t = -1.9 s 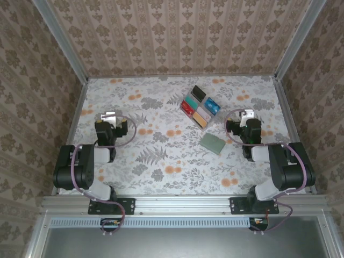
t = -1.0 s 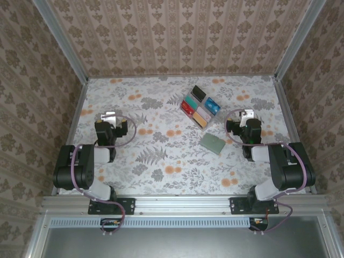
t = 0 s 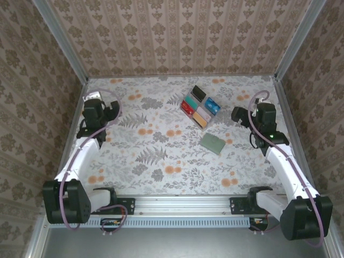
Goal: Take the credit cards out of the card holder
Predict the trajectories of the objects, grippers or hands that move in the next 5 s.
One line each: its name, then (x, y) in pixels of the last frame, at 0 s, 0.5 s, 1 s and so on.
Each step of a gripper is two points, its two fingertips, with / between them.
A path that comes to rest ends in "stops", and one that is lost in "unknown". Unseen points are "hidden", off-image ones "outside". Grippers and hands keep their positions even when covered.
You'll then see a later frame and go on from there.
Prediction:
green card holder: (212, 144) (212, 144) (201, 146) (190, 149) (183, 152) (177, 154) (175, 155) (174, 155) (175, 154) (176, 153) (177, 152)
robot's left gripper: (94, 111)/(113, 105) (111, 117)/(129, 111) (123, 118)/(140, 114) (128, 124)/(144, 119) (145, 140)/(159, 135) (158, 154)/(169, 149) (160, 157)/(167, 153) (162, 158)/(168, 154) (167, 155)/(172, 152) (170, 153)/(173, 151) (172, 152)/(173, 151)
robot's right gripper: (237, 111)/(255, 118) (211, 137)/(228, 141) (205, 141)/(222, 144) (188, 147)/(204, 148) (179, 144)/(194, 144) (177, 153)/(189, 154) (175, 154)/(185, 156) (176, 152)/(182, 152) (177, 152)/(183, 153) (177, 151)/(183, 152) (178, 151)/(188, 152)

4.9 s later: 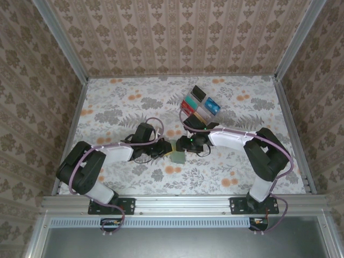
robot's left gripper: (172, 152)/(173, 151) (172, 152)/(173, 151) (172, 152)/(172, 151) (164, 152)/(173, 147) (141, 139)/(155, 131) (143, 143)/(156, 135) (161, 147)/(168, 144) (164, 146)/(170, 144) (165, 151)/(170, 150) (169, 150)/(173, 149) (177, 148)/(181, 147)
robot's right gripper: (178, 151)/(188, 152) (179, 153)/(188, 153) (189, 149)/(196, 149) (185, 151)/(187, 151) (174, 143)/(175, 143) (179, 143)/(180, 143) (196, 147)/(196, 147) (197, 149)/(197, 149) stops

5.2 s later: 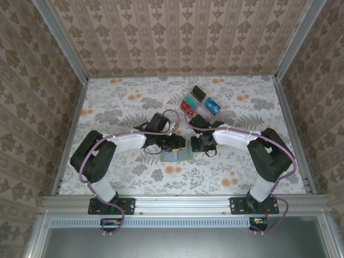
robot's left gripper: (181, 149)/(186, 148) (184, 149)/(188, 148) (180, 149)/(181, 148) (160, 145)/(164, 142) (165, 151)/(170, 148) (164, 152)/(170, 150) (168, 152)/(173, 150) (175, 149)/(180, 147) (188, 148)/(191, 147) (181, 144)/(184, 143) (163, 146)/(166, 145)
robot's right gripper: (195, 150)/(199, 150) (197, 143)/(204, 143) (190, 141)/(194, 141) (179, 139)/(184, 139) (179, 150)/(184, 150) (184, 154)/(188, 153) (184, 153)/(188, 153) (185, 152)/(189, 152) (195, 140)/(199, 141) (196, 137)/(201, 137) (176, 142)/(180, 143)

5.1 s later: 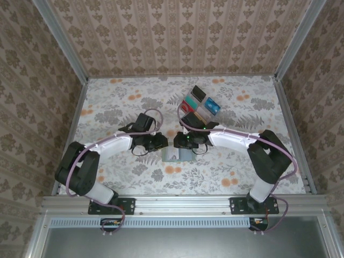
white credit card: (173, 151) (173, 151) (173, 151) (174, 150) (176, 150) (181, 150) (183, 144) (181, 132) (181, 124) (181, 120) (181, 118)
robot's left gripper: (165, 147)/(167, 146) (166, 152)/(168, 152) (166, 153)/(168, 152) (166, 153)/(168, 152) (165, 153)/(168, 151) (164, 152)/(167, 151) (164, 143)/(171, 139) (173, 134)/(179, 129) (179, 122)/(180, 121) (179, 117)/(179, 117) (178, 115)/(178, 115)
robot's right gripper: (175, 146)/(179, 146) (178, 149)/(181, 149) (177, 149)/(180, 150) (177, 150)/(178, 150) (180, 148)/(180, 148) (184, 147)/(184, 147) (187, 141)/(188, 141) (186, 128)/(186, 128) (187, 122)/(187, 123) (183, 120)/(185, 126) (181, 120)/(182, 123)

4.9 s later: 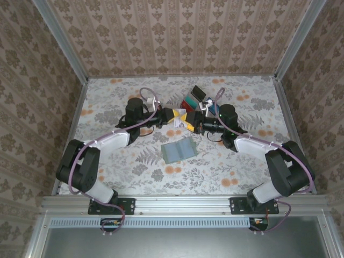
white credit card: (180, 118) (184, 117) (192, 104) (200, 112) (203, 113) (204, 113) hidden hidden hidden hidden hidden
robot's left gripper: (178, 115)/(178, 115) (170, 119)/(174, 113) (141, 131)/(154, 122) (138, 134)/(152, 125) (141, 135)/(153, 126) (143, 136)/(154, 126) (143, 135)/(154, 126) (143, 136)/(154, 126) (143, 136)/(154, 127) (143, 137)/(154, 127) (142, 140)/(154, 130)
robot's right gripper: (181, 119)/(182, 124) (185, 121)/(186, 121) (195, 109)/(196, 108) (201, 117)/(202, 117) (205, 115)/(206, 115) (207, 116)/(207, 115) (206, 117)/(207, 116) (207, 115)/(208, 115) (208, 113)/(209, 113) (206, 116)/(209, 113) (206, 107)/(216, 103)

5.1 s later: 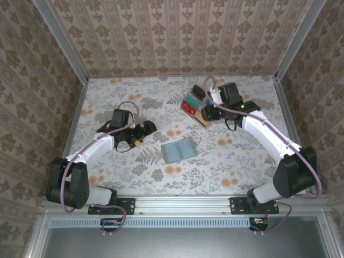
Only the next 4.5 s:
robot's left gripper: (142, 141)/(155, 131) (144, 145)/(158, 135) (152, 145)/(162, 138) (163, 151)/(168, 146) (165, 152)/(168, 149) (164, 151)/(169, 148) (165, 151)/(168, 149) (166, 151)/(170, 148) (172, 148)/(176, 146) (176, 146)/(179, 144)
robot's right gripper: (204, 114)/(215, 110) (181, 147)/(192, 144) (177, 156)/(188, 152) (181, 156)/(189, 153) (182, 156)/(189, 153) (182, 156)/(189, 153) (182, 156)/(189, 153) (182, 156)/(188, 154) (181, 155)/(187, 154) (181, 151)/(188, 151)

